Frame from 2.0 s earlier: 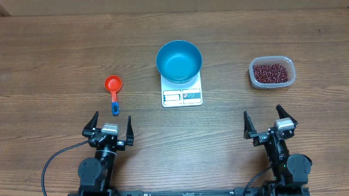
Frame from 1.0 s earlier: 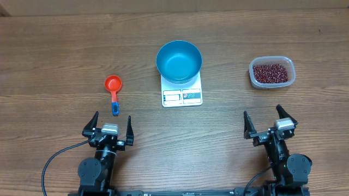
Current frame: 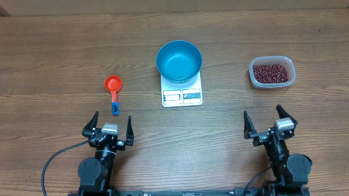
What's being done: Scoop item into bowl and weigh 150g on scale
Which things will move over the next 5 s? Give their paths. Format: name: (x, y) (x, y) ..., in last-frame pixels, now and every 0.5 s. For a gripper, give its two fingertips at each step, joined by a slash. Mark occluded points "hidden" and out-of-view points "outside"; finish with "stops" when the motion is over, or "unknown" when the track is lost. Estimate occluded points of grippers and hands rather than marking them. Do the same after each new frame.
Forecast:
robot's left gripper: (99, 112)/(129, 117) (99, 113)/(129, 117) (101, 115)/(130, 120) (96, 119)/(127, 123) (95, 112)/(126, 116) (94, 100)/(125, 104) (94, 91)/(126, 94) (93, 87)/(125, 91) (91, 76)/(124, 79) (100, 70)/(130, 74) (96, 73)/(126, 75)

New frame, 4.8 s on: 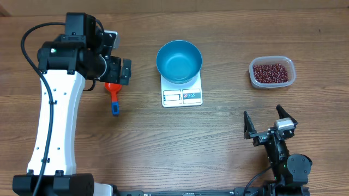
robot's left gripper: (101, 70)/(130, 74) (96, 74)/(125, 76) (96, 72)/(125, 74) (94, 77)/(123, 79) (95, 81)/(123, 83) (91, 84)/(118, 84) (94, 82)/(119, 81) (94, 81)/(119, 81) (92, 81)/(117, 81) (86, 83)/(112, 82) (87, 88)/(112, 87)

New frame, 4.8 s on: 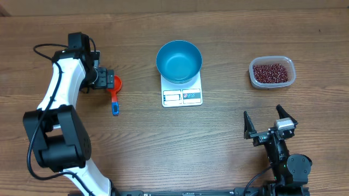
robot's left gripper: (86, 86)/(111, 85) (87, 87)/(112, 85) (88, 87)/(113, 85) (89, 87)/(113, 86) (90, 88)/(114, 87) (90, 89)/(114, 88) (90, 86)/(114, 85) (93, 85)/(111, 85) (97, 85)/(107, 85) (100, 86)/(105, 86) (94, 86)/(113, 86)

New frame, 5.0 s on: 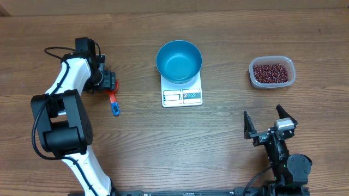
orange scoop with blue handle: (112, 94) (112, 94) (112, 94) (112, 94) (111, 94) (110, 95) (110, 95) (112, 87) (131, 89) (171, 103) (185, 111)
robot's left gripper: (94, 86)/(113, 86) (99, 86)/(107, 86) (99, 87)/(108, 86) (99, 87)/(107, 87) (100, 87)/(107, 86) (103, 86)/(104, 86) (103, 90)/(103, 90) (98, 84)/(99, 84) (119, 94)/(119, 94) (154, 107)/(154, 107) (164, 113)/(164, 112)

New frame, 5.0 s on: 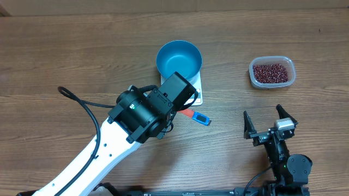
orange scoop with blue handle: (185, 111) (186, 110) (187, 108) (189, 107) (195, 106) (201, 107) (204, 107) (206, 106) (209, 104) stops
robot's left gripper: (164, 113)/(164, 112) (164, 113)/(164, 112) (166, 109)/(166, 109) (166, 110)/(166, 110) (178, 111)/(178, 111) (184, 113)/(184, 113) (185, 115)/(185, 114) (189, 111)/(189, 111) (193, 111)/(193, 111) stops
robot's right gripper: (247, 113)/(276, 106) (230, 125)/(248, 113) (230, 122)/(243, 110) (222, 110)/(226, 106) (223, 108)/(223, 106) (213, 113)/(214, 110) (213, 106)/(216, 104) (213, 104)/(216, 104) stops

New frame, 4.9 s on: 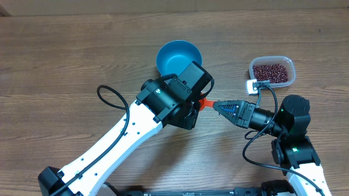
orange scoop with blue handle: (210, 104) (209, 104) (211, 104) (215, 105) (222, 107) (234, 109) (242, 111) (244, 111) stops
robot's left gripper: (193, 111)/(194, 111) (189, 126)/(197, 98) (187, 129)/(195, 98) (165, 134)/(178, 103) (148, 123)/(174, 101) (158, 110)/(158, 110) (159, 98)/(159, 98) (176, 89)/(177, 89) (182, 91)/(182, 91) (184, 97)/(184, 97) (186, 99)/(186, 99)
robot's right gripper: (215, 104)/(215, 104) (215, 104)/(215, 104) (215, 105)/(215, 105) (220, 105)/(220, 105) (226, 108)/(226, 108) (233, 110)/(233, 110) (244, 110)/(244, 110) stops

